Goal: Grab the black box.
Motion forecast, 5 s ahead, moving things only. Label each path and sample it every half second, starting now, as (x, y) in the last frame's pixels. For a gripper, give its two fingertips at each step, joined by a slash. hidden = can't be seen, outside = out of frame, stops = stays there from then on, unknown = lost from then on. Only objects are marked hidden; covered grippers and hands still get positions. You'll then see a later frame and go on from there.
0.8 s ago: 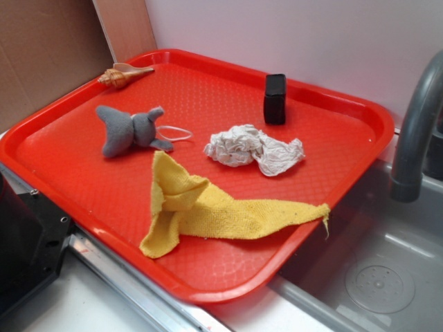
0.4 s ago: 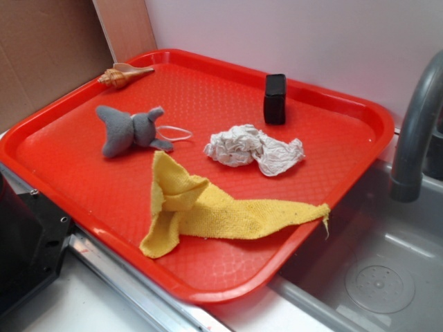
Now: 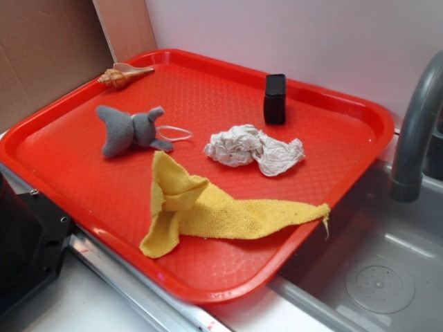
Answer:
robot's right gripper: outside (96, 22)/(151, 9) (99, 21)/(153, 8) (180, 35)/(235, 28) (230, 45)/(287, 42) (247, 79)/(300, 80) (245, 99)/(294, 102) (244, 102)/(292, 107) (240, 60)/(278, 71) (265, 73)/(299, 85) (256, 102)/(285, 118)

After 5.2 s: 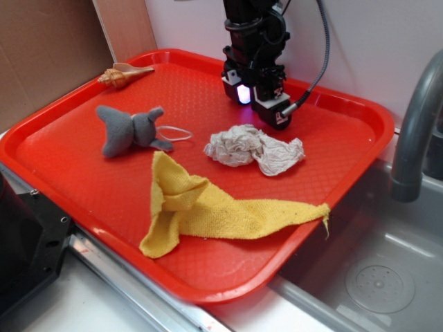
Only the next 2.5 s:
robot's right gripper: (248, 107)/(277, 124) (246, 109)/(264, 118) (249, 93)/(277, 106) (255, 81)/(301, 87) (248, 78)/(294, 81) (239, 93)/(282, 97)

